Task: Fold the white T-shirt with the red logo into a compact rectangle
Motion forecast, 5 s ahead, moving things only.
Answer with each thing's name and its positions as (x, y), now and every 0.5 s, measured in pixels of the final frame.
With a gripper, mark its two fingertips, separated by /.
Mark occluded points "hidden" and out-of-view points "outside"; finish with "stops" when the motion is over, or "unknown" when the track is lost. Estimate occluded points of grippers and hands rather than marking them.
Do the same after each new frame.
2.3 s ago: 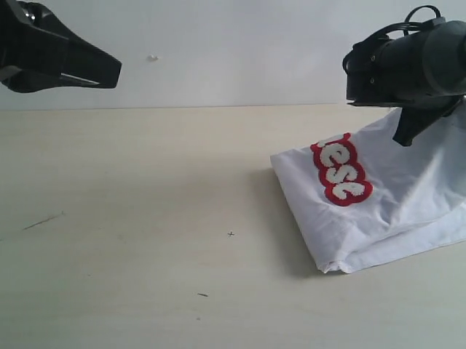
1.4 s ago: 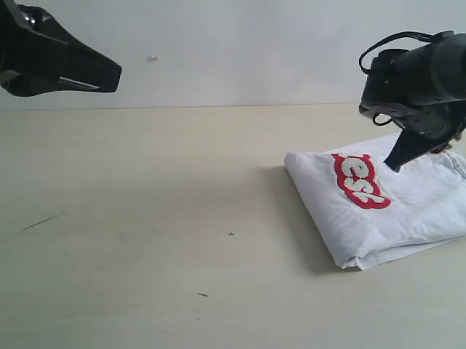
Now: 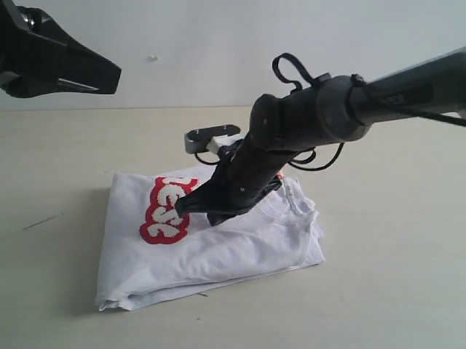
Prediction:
white T-shirt with red logo: (205, 230) (206, 229) (207, 228) (207, 228) (206, 228) (202, 228) (198, 228) (194, 227) (194, 225) (193, 222) (192, 218)
robot's left gripper: (119, 82)/(119, 83) (117, 80)/(118, 80) (117, 80)/(117, 80) (117, 80)/(118, 80) (109, 67)/(109, 68) outside outside outside outside outside outside
robot's right gripper: (210, 217)/(211, 217) (265, 190)/(272, 188) (303, 225)/(303, 225) (299, 224)/(299, 224) (235, 244)/(235, 243) (189, 269)/(189, 269) (177, 239)/(178, 239) (166, 225)/(166, 225) (137, 279)/(138, 279) (118, 271)/(118, 271) (92, 227)/(93, 226)

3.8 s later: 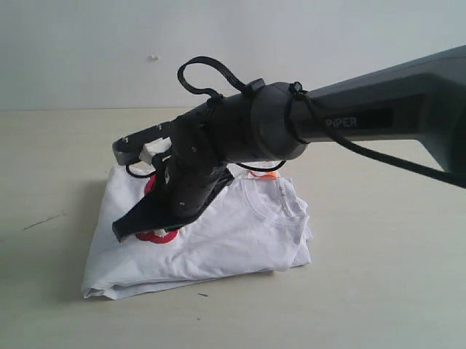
white T-shirt with red logo: (194, 227) (193, 223) (192, 220) stops
robot's right gripper: (160, 226)/(161, 225) (121, 303)/(122, 303) (104, 263)/(105, 263) (115, 258)/(115, 258) (72, 126)/(72, 126) outside outside outside outside stops

